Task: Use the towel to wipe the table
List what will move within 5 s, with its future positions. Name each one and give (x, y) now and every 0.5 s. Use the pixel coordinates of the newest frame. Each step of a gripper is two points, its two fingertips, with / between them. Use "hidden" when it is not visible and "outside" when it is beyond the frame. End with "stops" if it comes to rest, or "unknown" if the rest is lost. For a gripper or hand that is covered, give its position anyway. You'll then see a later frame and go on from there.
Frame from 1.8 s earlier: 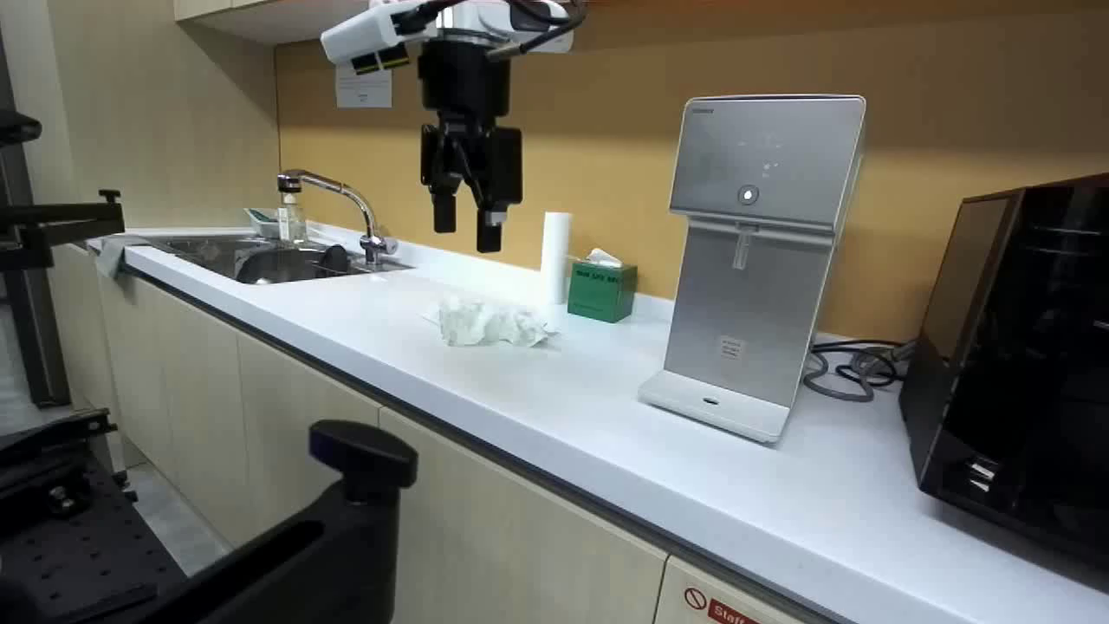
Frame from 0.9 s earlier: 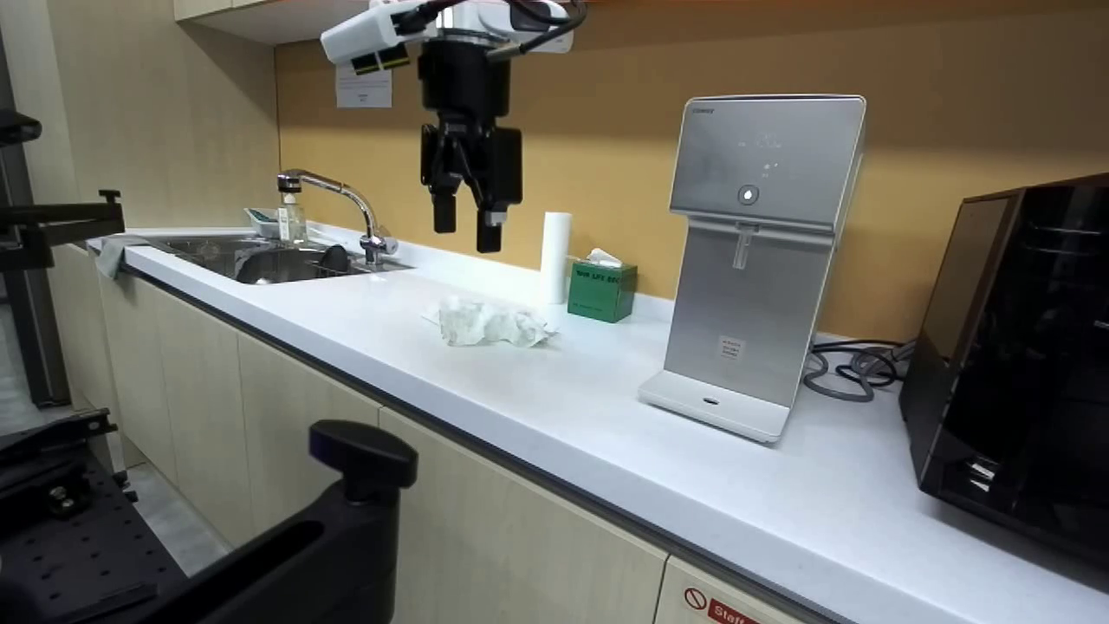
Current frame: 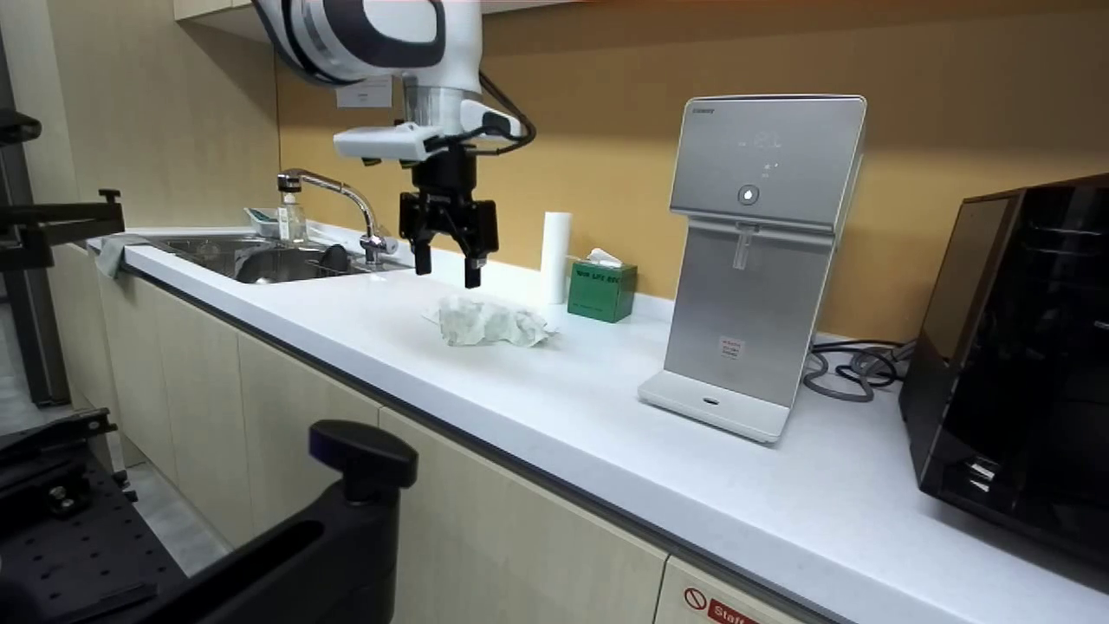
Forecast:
white towel: (490, 322) (490, 322) (490, 322) (490, 322) (490, 322) (490, 322) (490, 322) (490, 322) (490, 322) (488, 320) (508, 337)
gripper: (472, 287)/(425, 275) (472, 300)/(425, 291) (480, 298)/(434, 289) (472, 309)/(429, 301) (473, 310)/(433, 303) (489, 316)/(449, 309) (502, 288)/(463, 280) (511, 306)/(471, 296) (526, 328)/(488, 318) (518, 327)/(500, 322) (512, 330)/(510, 330)

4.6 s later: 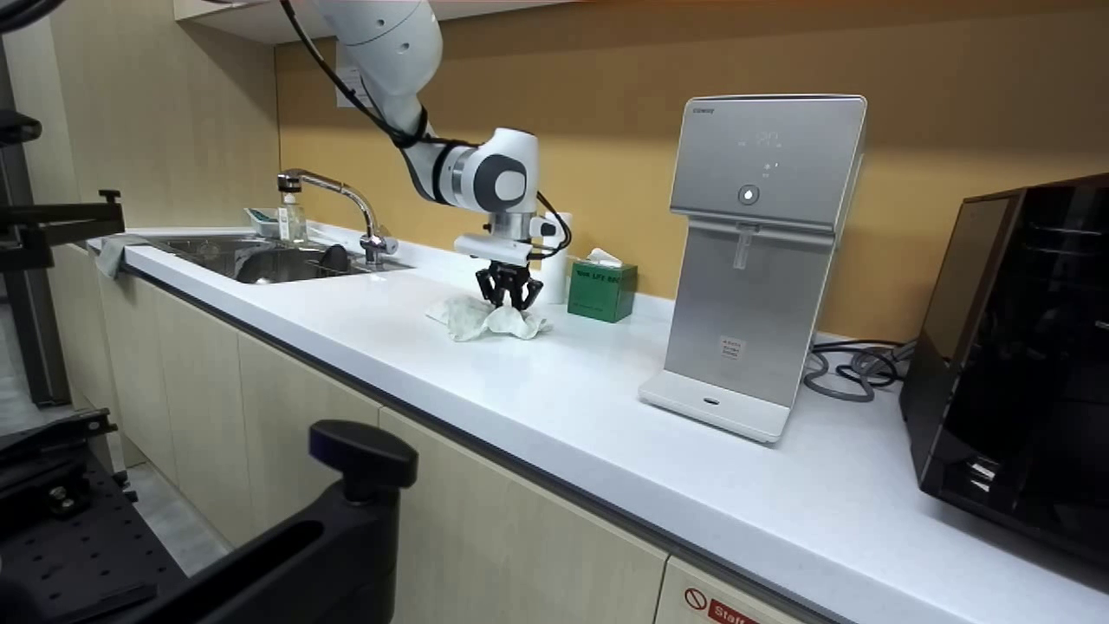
white towel: (487, 319) (513, 341) (539, 363) (540, 373) (472, 351) (422, 340) (490, 341) (583, 364) (601, 376) (573, 367) (537, 348)
gripper: (514, 327)/(500, 323) (519, 335)/(516, 334) (572, 373)/(568, 372) (566, 385)/(563, 383) (462, 353)/(460, 352) (417, 345)/(414, 344) (510, 351)/(507, 350) (618, 376)/(616, 375) (641, 392)/(639, 391) (590, 380)/(588, 379) (535, 354)/(533, 353)

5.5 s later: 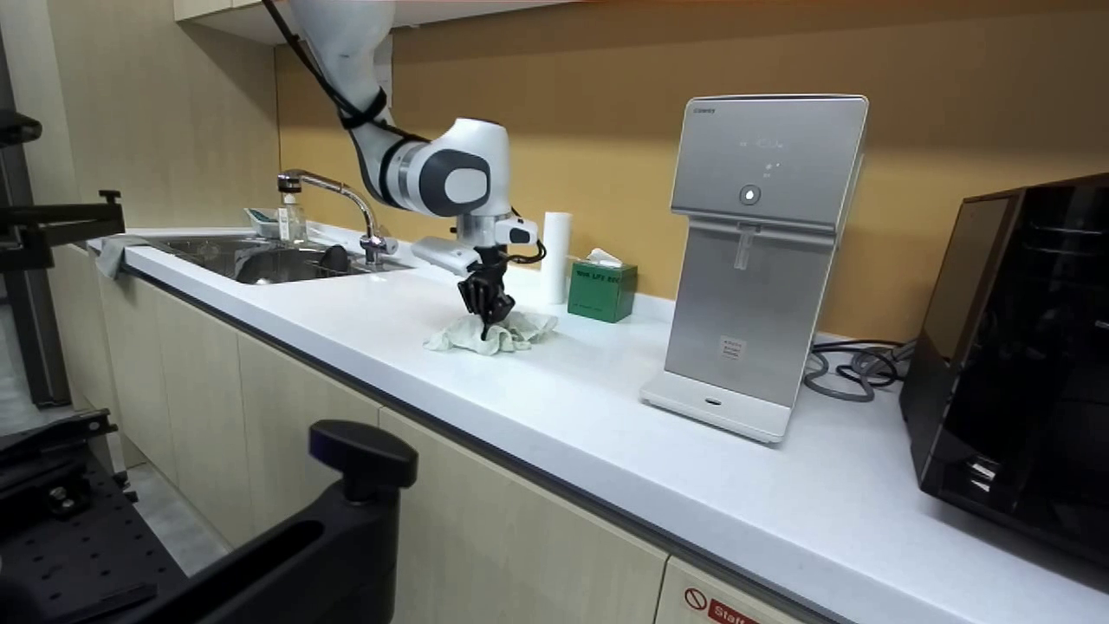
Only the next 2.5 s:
white towel: (492, 333) (484, 349) (496, 359) (491, 351) (470, 328) (458, 324)
gripper: (487, 341)/(485, 340) (492, 361)/(490, 360) (514, 371)/(512, 370) (506, 359)/(504, 358) (473, 337)/(464, 333) (466, 321)/(440, 312)

